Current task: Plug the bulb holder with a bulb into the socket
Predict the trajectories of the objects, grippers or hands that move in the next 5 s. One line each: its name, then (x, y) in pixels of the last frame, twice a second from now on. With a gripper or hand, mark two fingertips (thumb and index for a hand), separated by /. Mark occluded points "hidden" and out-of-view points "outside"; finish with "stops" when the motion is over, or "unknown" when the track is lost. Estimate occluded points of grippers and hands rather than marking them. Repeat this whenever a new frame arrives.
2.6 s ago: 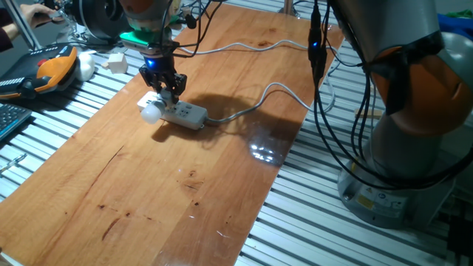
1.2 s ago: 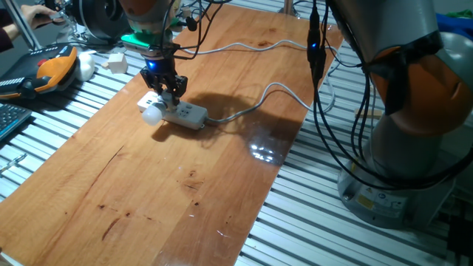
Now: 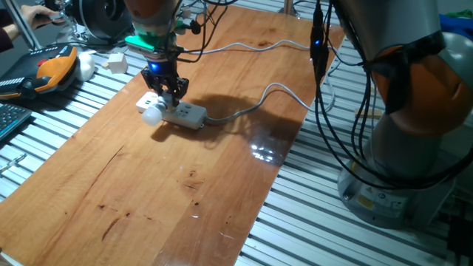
human hand: (52, 21)/(58, 14) (51, 20)/(58, 14) (51, 19)/(58, 13) (50, 17)/(57, 10) (49, 16)/(56, 8) (47, 15)/(54, 7) (45, 13)/(52, 5) (43, 9)/(50, 3) (40, 4)/(46, 1) outside outside
gripper: (162, 99)/(174, 104) (160, 98)/(176, 104) (156, 93)/(178, 100) (156, 89)/(176, 95) (157, 87)/(175, 91) (162, 88)/(169, 90) (164, 85)/(164, 85) (164, 80)/(164, 80) (164, 72)/(164, 72) (152, 59)/(152, 59) (151, 57)/(151, 57)

